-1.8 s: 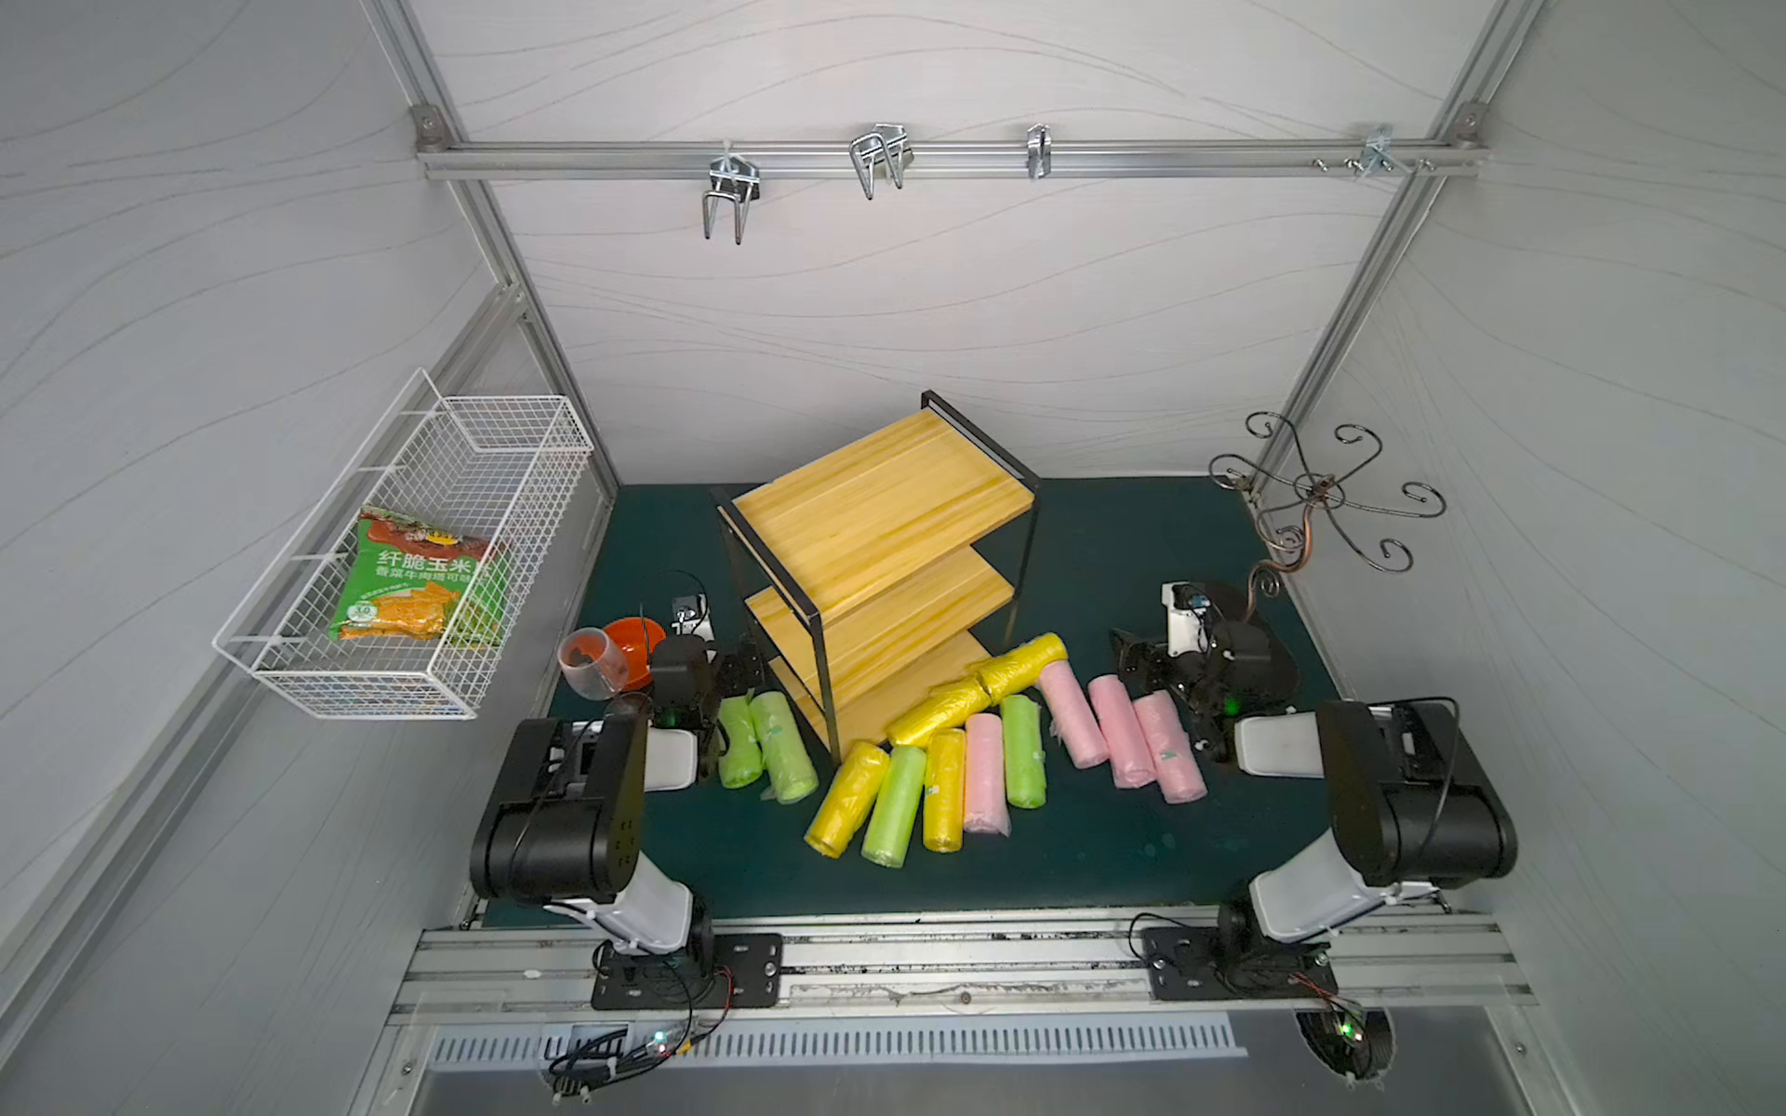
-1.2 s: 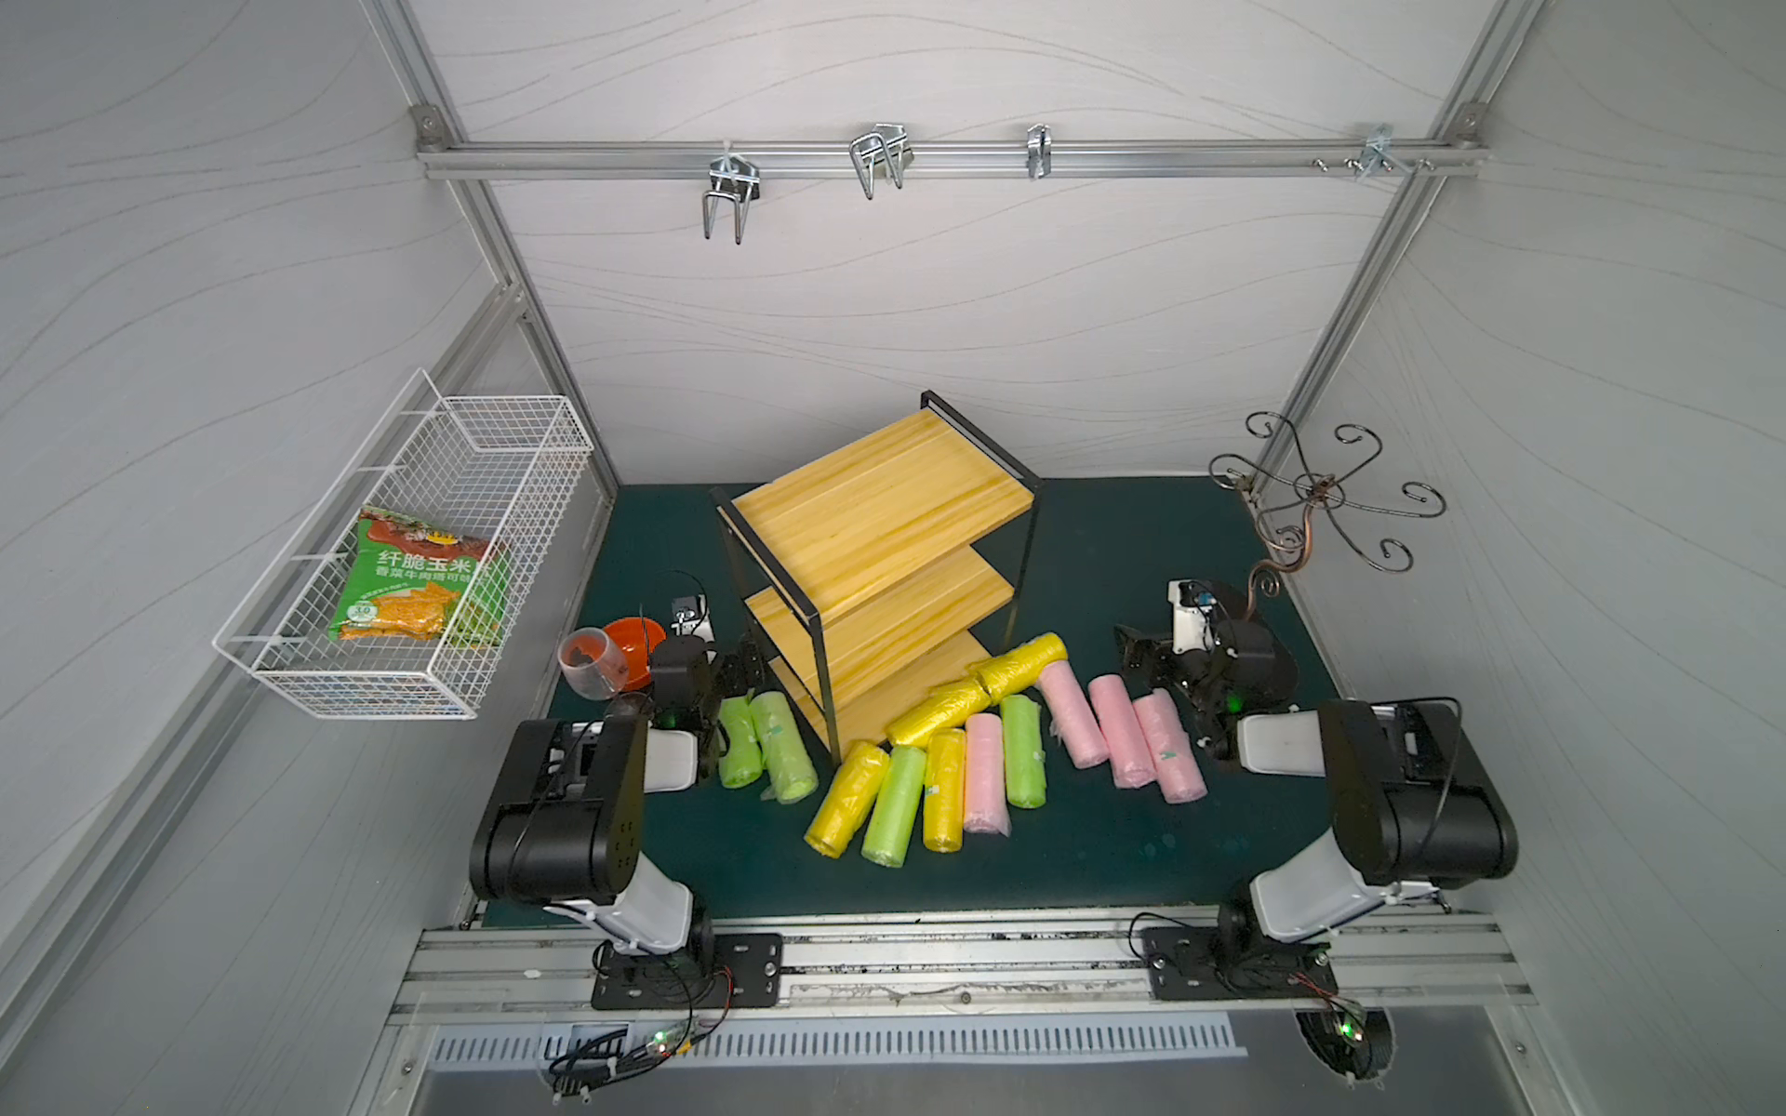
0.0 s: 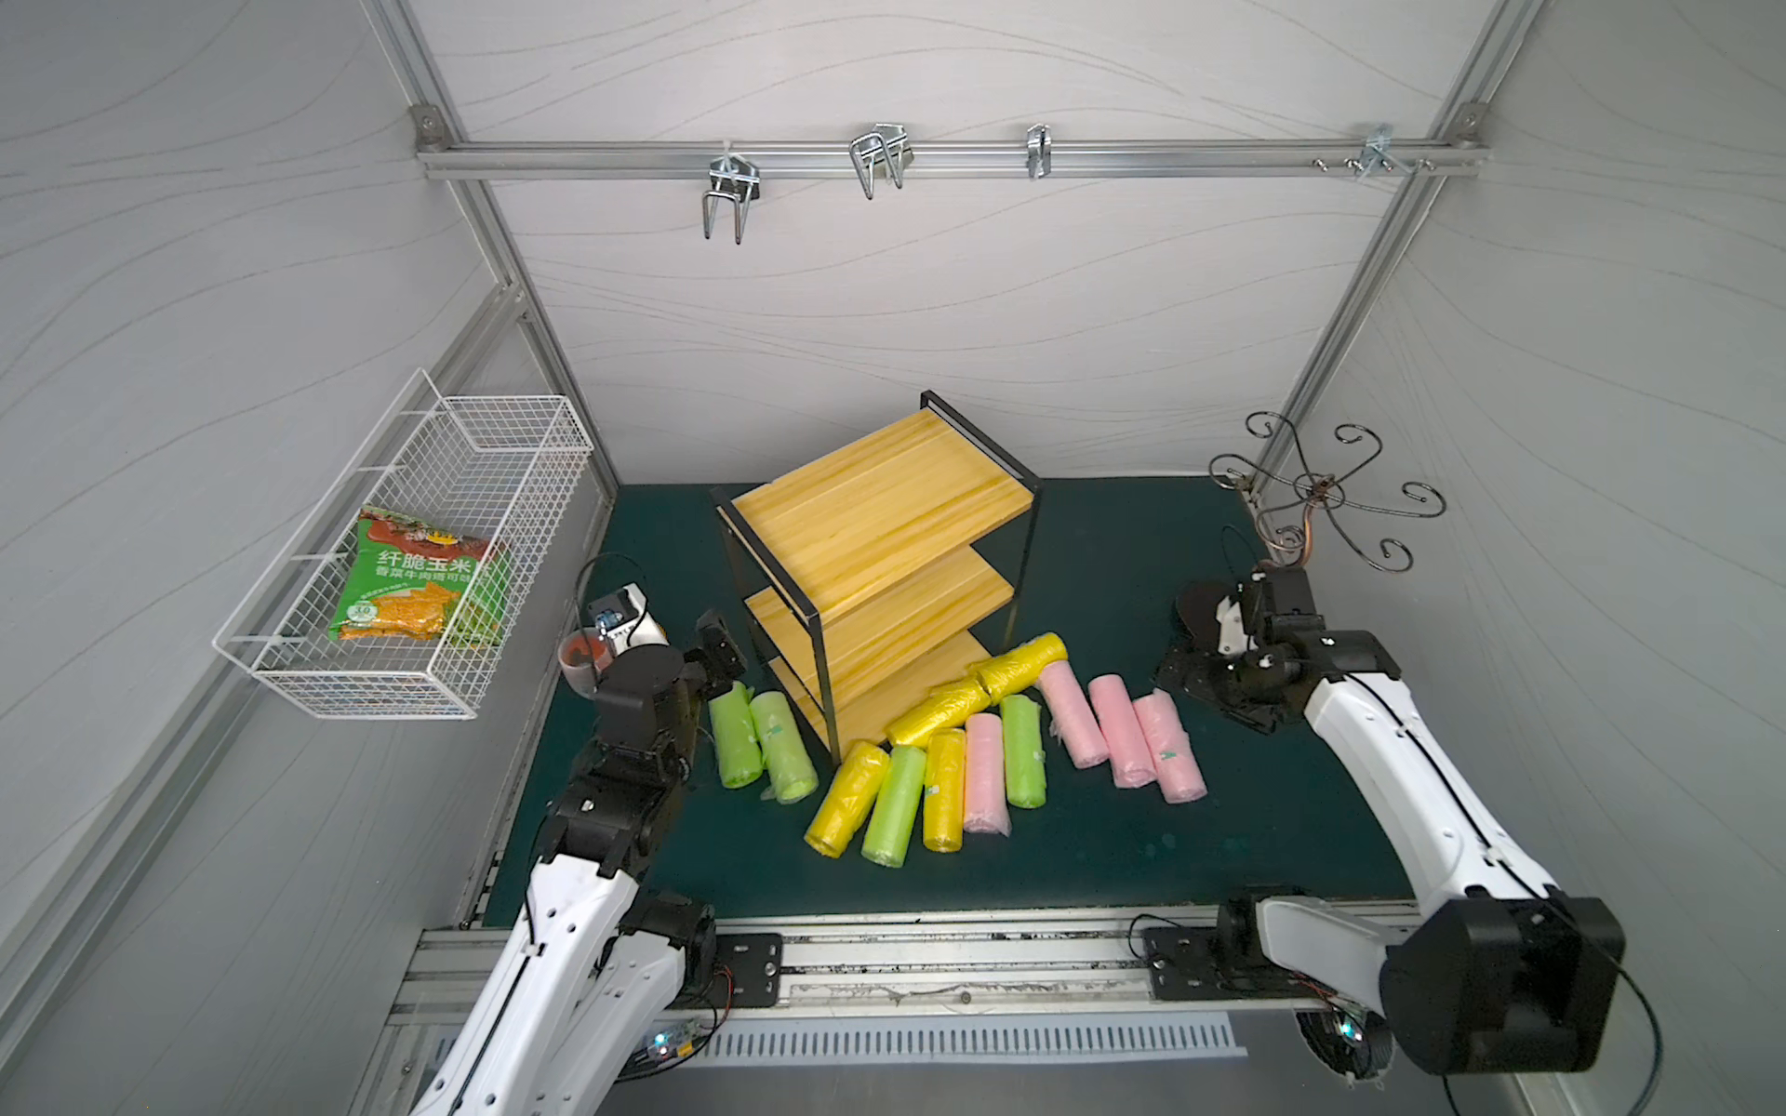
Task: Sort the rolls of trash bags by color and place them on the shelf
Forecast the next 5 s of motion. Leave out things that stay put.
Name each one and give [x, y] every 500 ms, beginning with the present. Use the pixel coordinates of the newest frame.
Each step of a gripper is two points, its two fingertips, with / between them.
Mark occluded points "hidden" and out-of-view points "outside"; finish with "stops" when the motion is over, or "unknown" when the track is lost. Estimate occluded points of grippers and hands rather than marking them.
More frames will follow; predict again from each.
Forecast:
pink trash bag roll: [1169, 748] [1169, 748] [1173, 746] [1175, 742] [1163, 654] [1110, 538] [1007, 441] [966, 443] [944, 452] [919, 484] [876, 519]
robot's left gripper: [646, 637]/[711, 608] [658, 660]/[726, 638] [663, 666]/[731, 646] [658, 671]/[727, 650] [659, 672]/[728, 649] [680, 681]/[745, 658] [673, 650]/[738, 625] [674, 642]/[739, 617] [688, 643]/[750, 616] [661, 611]/[739, 588] [727, 532]/[797, 520]
robot's right gripper: [1151, 673]/[1217, 700] [1161, 722]/[1226, 749] [1155, 744]/[1216, 762] [1159, 740]/[1189, 747] [1152, 680]/[1180, 682] [1108, 552]/[1134, 548] [1001, 451]/[1014, 444] [948, 445]/[959, 442] [931, 454]/[945, 453] [916, 483]/[924, 487] [870, 522]/[877, 525]

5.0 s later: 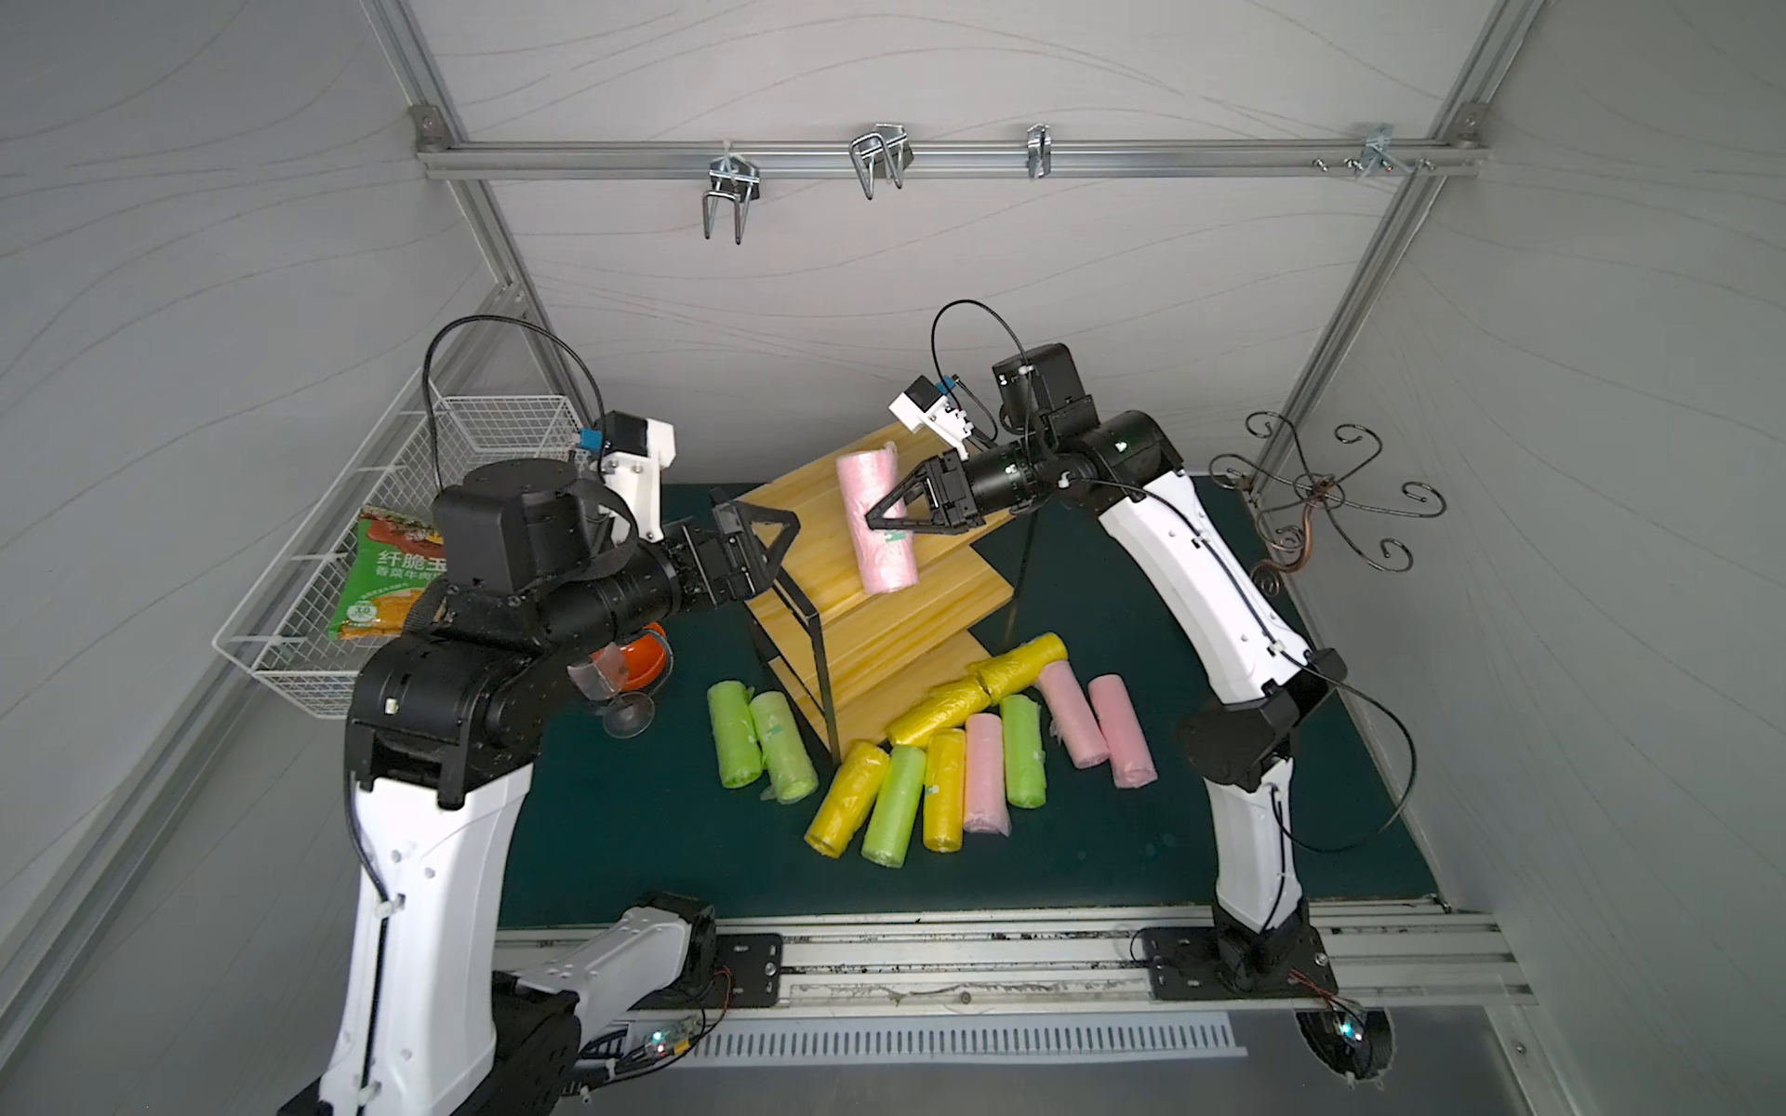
pink trash bag roll: [1122, 731] [1122, 731] [1122, 731] [1122, 731] [1122, 731] [1122, 731] [1118, 728] [1121, 713] [1130, 709] [1137, 705] [1144, 701]
robot's left gripper: [722, 533]/[793, 522] [743, 544]/[808, 528] [746, 544]/[812, 525] [757, 484]/[816, 461] [790, 532]/[845, 519] [734, 600]/[788, 591] [742, 632]/[796, 621] [745, 642]/[800, 632] [739, 644]/[796, 634] [727, 650]/[786, 639] [730, 660]/[790, 648]
robot's right gripper: [872, 520]/[879, 523] [855, 518]/[875, 520] [860, 504]/[894, 502] [969, 492]/[1016, 484] [1147, 622]/[1203, 629] [1141, 719]/[1187, 733] [1128, 754]/[1171, 778] [1113, 751]/[1154, 772] [1123, 692]/[1181, 705] [1115, 718]/[1173, 725] [1119, 734]/[1175, 741]

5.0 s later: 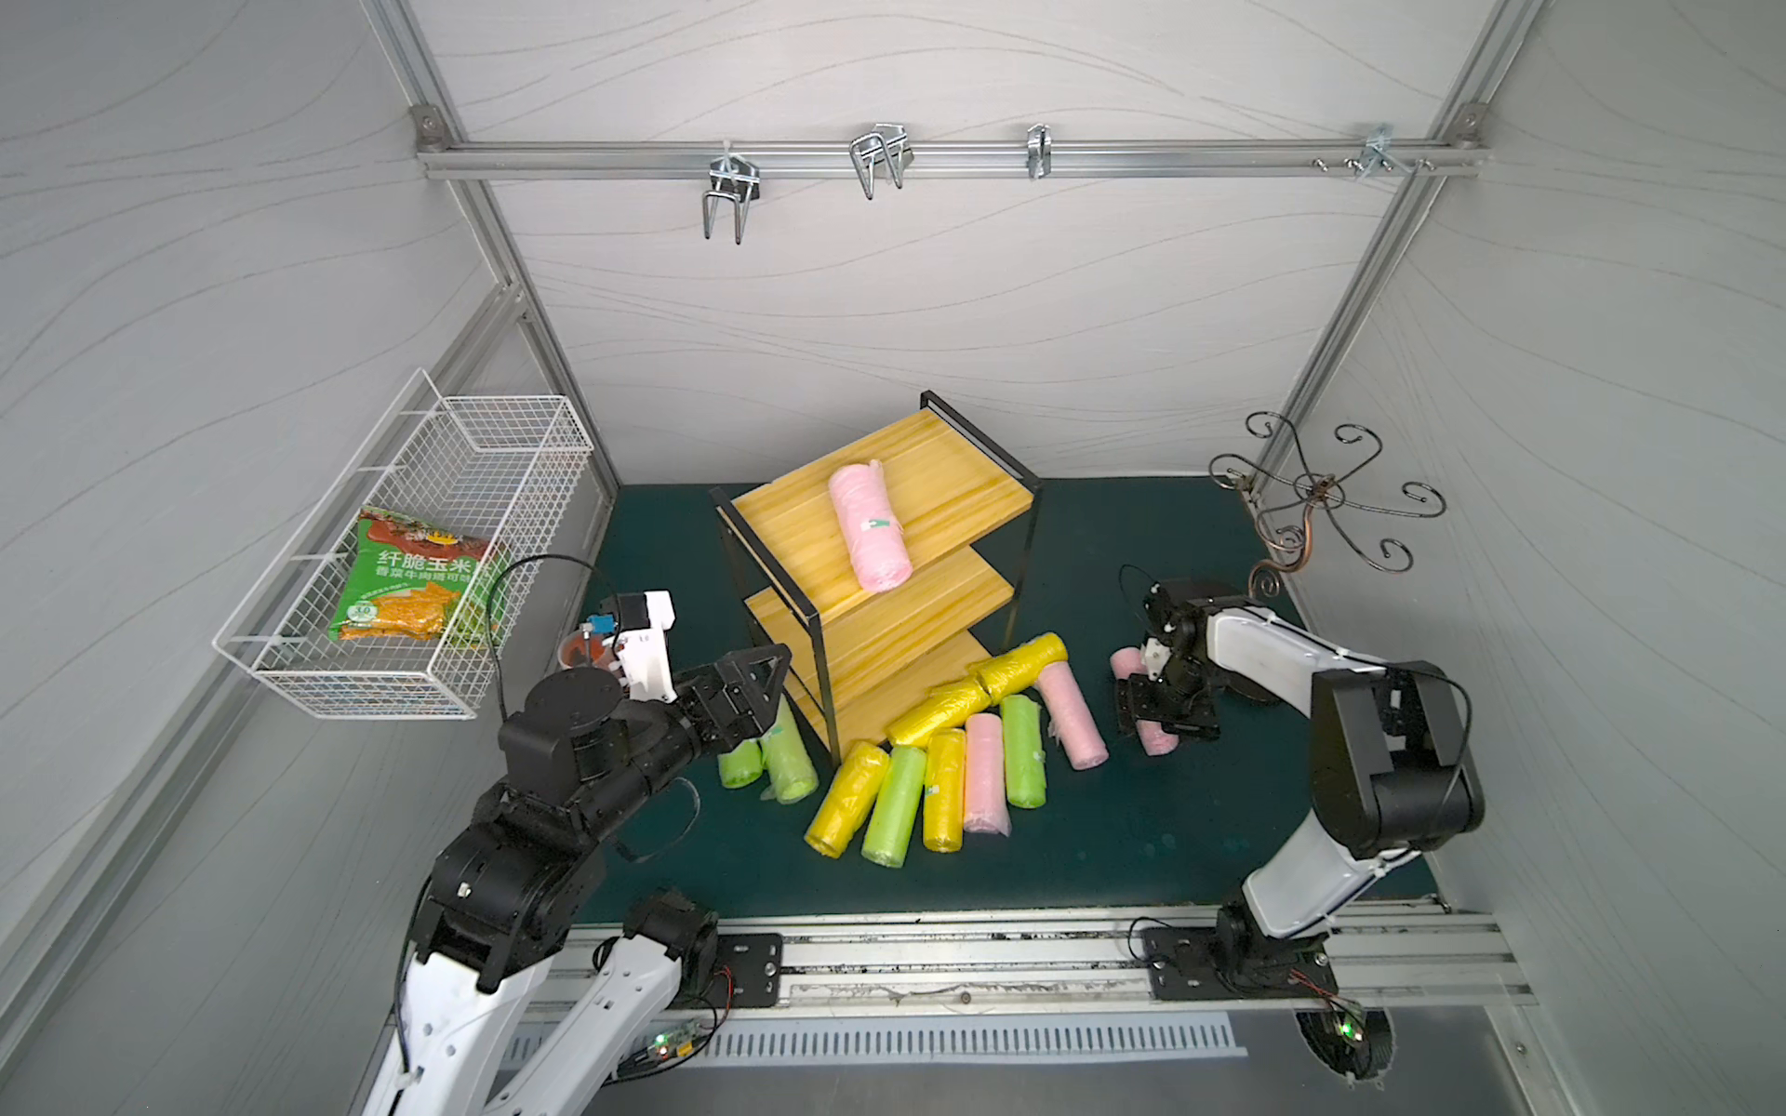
pink trash bag roll: [1144, 700] [1147, 697] [1149, 693] [1147, 684] [1136, 670] [1110, 556] [1048, 469] [962, 444] [930, 459] [929, 466] [924, 477]
robot's right gripper: [1120, 734]/[1175, 741] [1144, 731]/[1176, 736] [1139, 725]/[1184, 731] [1132, 705]/[1170, 707] [1132, 696]/[1150, 696] [1142, 556]/[1161, 555] [1021, 504]/[1030, 502] [930, 484]/[936, 484] [911, 491]/[920, 494] [908, 493]/[925, 499] [918, 496]/[945, 501]

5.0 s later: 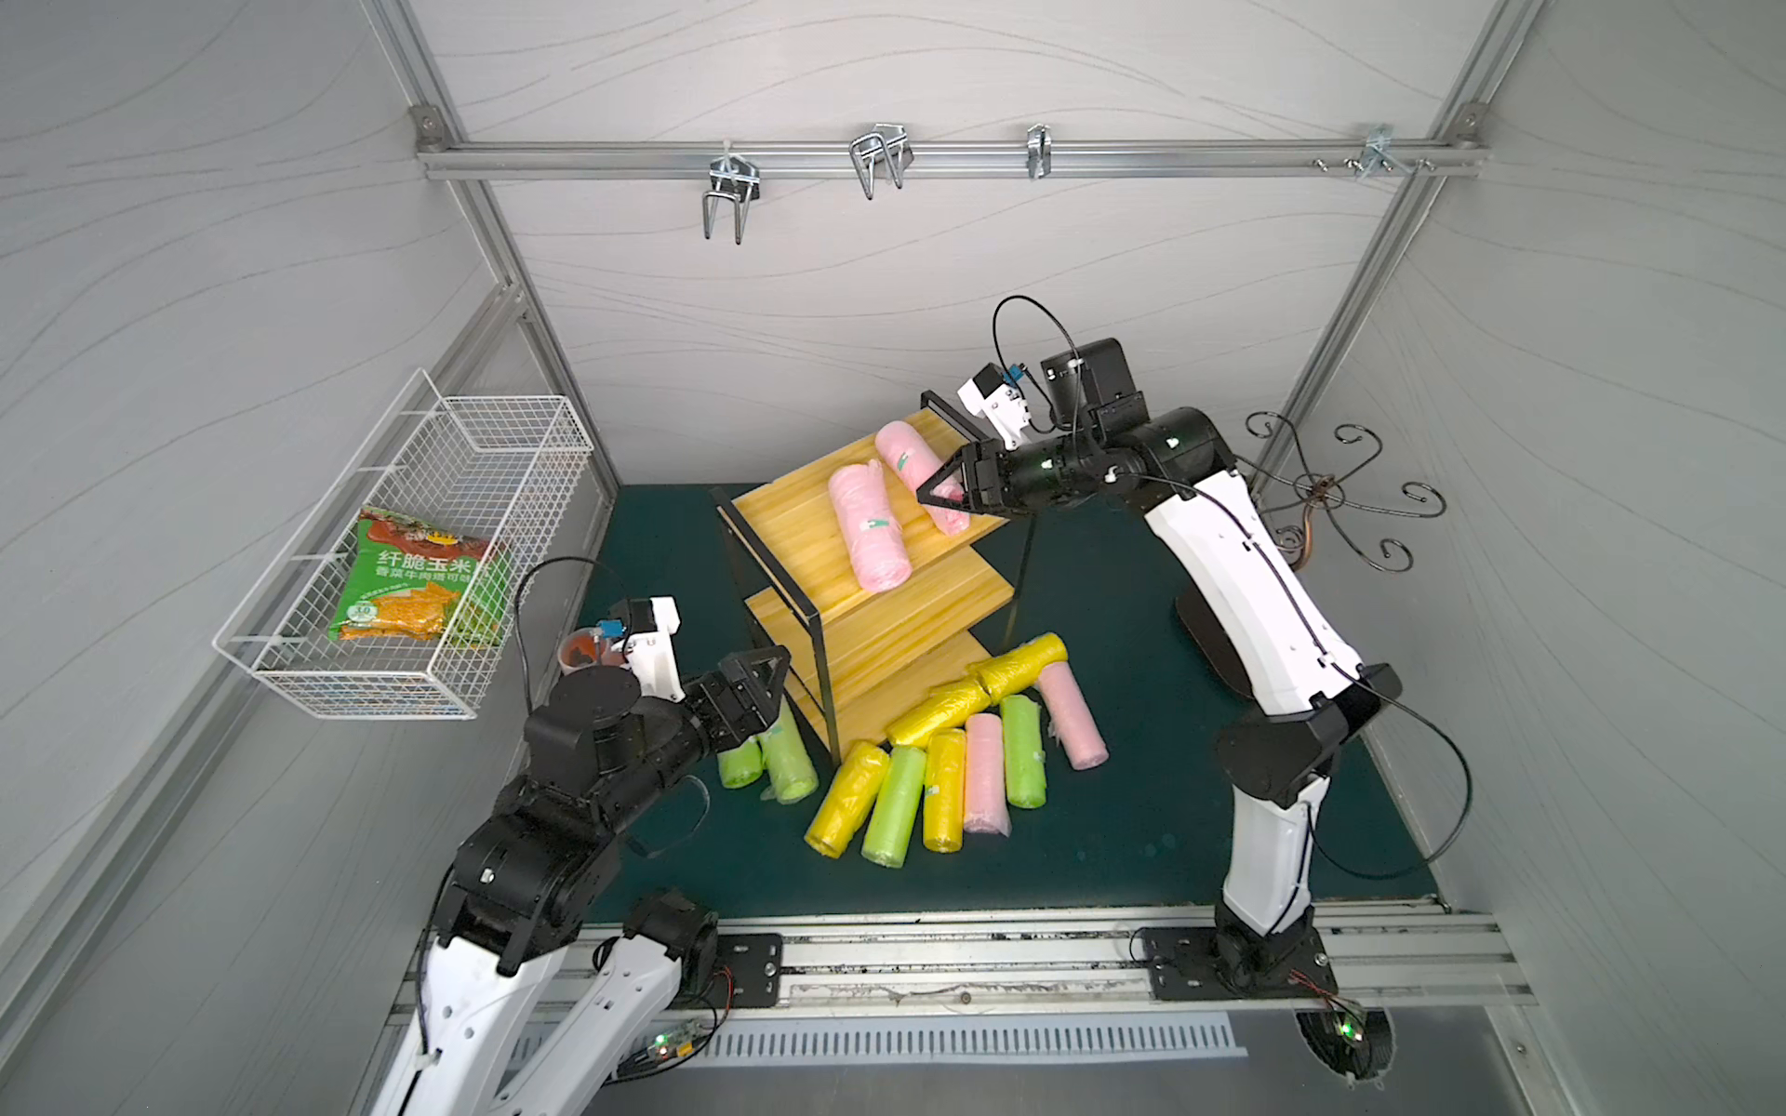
pink trash bag roll: [1072, 714] [1072, 714] [1072, 714] [1072, 714] [1072, 714] [1080, 718] [1097, 690] [1085, 670] [1067, 643] [1054, 637] [1039, 658]
robot's left gripper: [735, 667]/[790, 650] [734, 667]/[790, 650] [716, 672]/[779, 655] [700, 693]/[761, 680] [711, 726]/[772, 700] [721, 738]/[779, 710] [741, 758]/[793, 729] [773, 738]/[812, 714] [860, 687]/[920, 696] [952, 671]/[1021, 711] [984, 650]/[1049, 689]
robot's right gripper: [918, 496]/[945, 501] [952, 501]/[997, 498] [1050, 549]/[1099, 541] [1092, 721]/[1144, 732] [1062, 720]/[1110, 730] [1062, 742]/[1091, 745] [1092, 721]/[1114, 722] [1076, 714]/[1083, 709] [1047, 687]/[1051, 682] [1053, 675]/[1052, 669] [1032, 731]/[1029, 724]

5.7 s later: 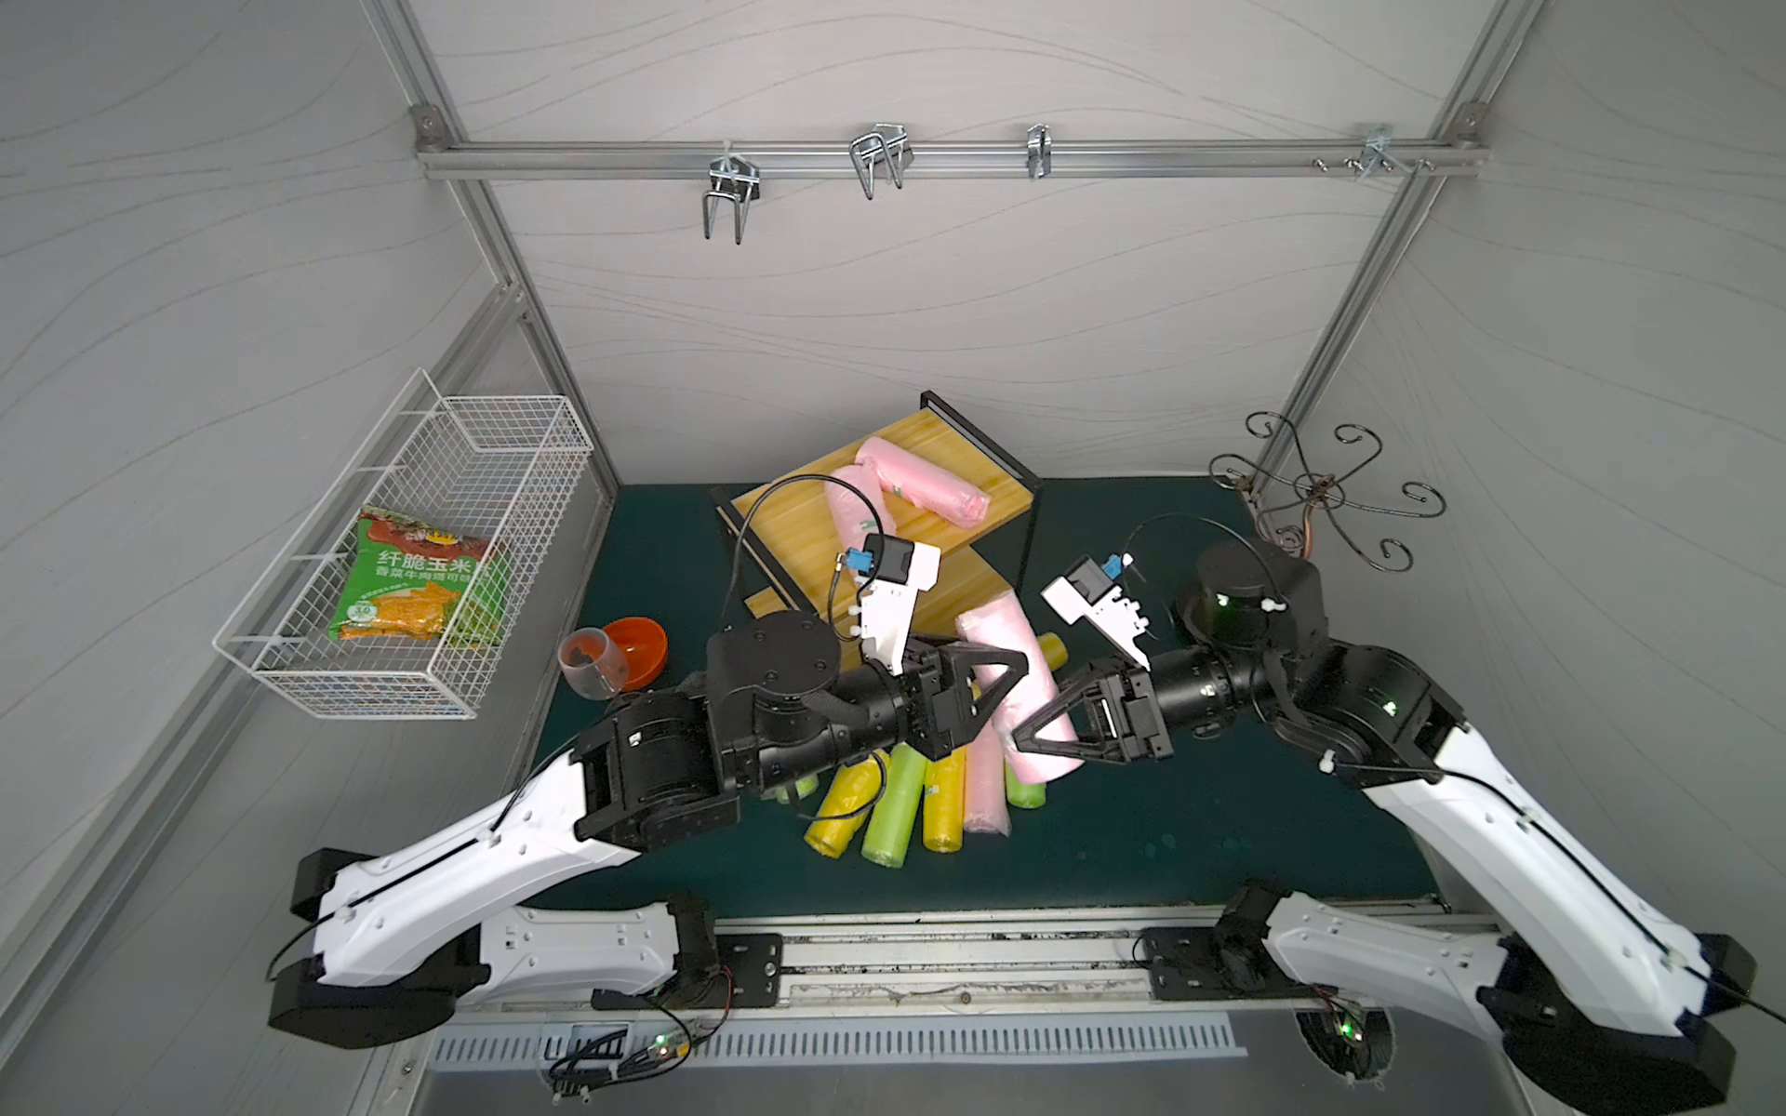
pink trash bag roll: [1019, 686] [922, 621] [826, 555] [807, 527] [807, 523] [811, 522] [800, 527] stops
robot's left gripper: [999, 652]/[1027, 664] [978, 637]/[1008, 645] [748, 470]/[784, 463] [775, 488]/[803, 480] [775, 492]/[800, 481] [788, 494]/[810, 482] [758, 507]/[828, 472] [733, 487]/[793, 451] [706, 542]/[745, 524] [725, 624]/[760, 621] [742, 678]/[771, 677]
robot's right gripper: [1014, 742]/[1012, 733] [1041, 693]/[1065, 674] [1146, 687]/[1197, 670] [1124, 718]/[1171, 701] [1110, 728]/[1154, 712] [1102, 732]/[1146, 716] [1094, 724]/[1141, 707] [1064, 740]/[1114, 729] [1023, 758]/[1071, 758] [1014, 759]/[1061, 763] [1024, 761]/[1050, 762]

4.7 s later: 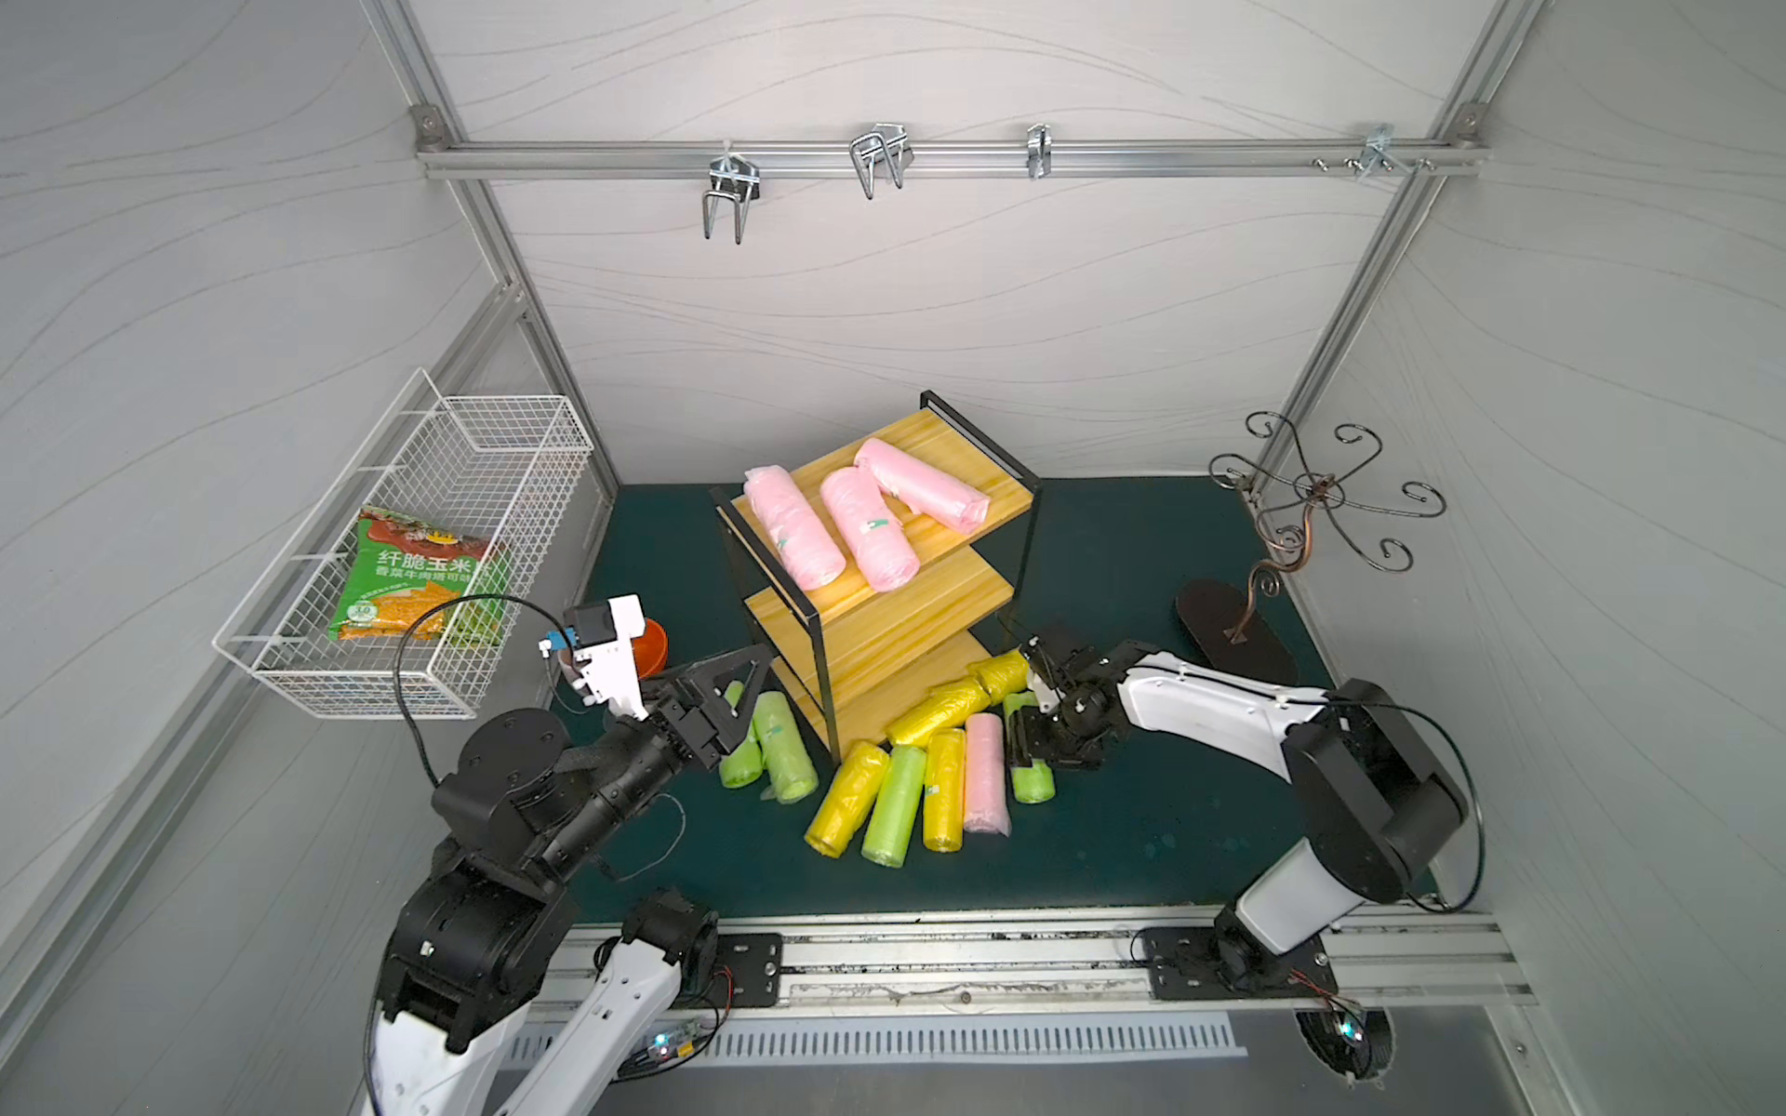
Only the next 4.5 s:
green trash bag roll: [1027, 748] [1048, 721] [1057, 687] [1002, 688] [926, 655] [886, 650] [871, 655] [861, 660] stops
robot's left gripper: [736, 646]/[768, 645] [751, 694]/[782, 691] [780, 719]/[815, 708] [799, 720]/[829, 714] [780, 712]/[810, 710] [772, 713]/[803, 709] [766, 716]/[798, 712] stops
robot's right gripper: [1012, 760]/[1054, 763] [1035, 766]/[1062, 765] [1047, 705]/[1070, 698] [995, 712]/[1011, 707] [910, 670]/[923, 674] [873, 660]/[883, 670] [842, 672]/[853, 682] [830, 672]/[840, 680] [832, 676]/[844, 681] [843, 683]/[850, 692]

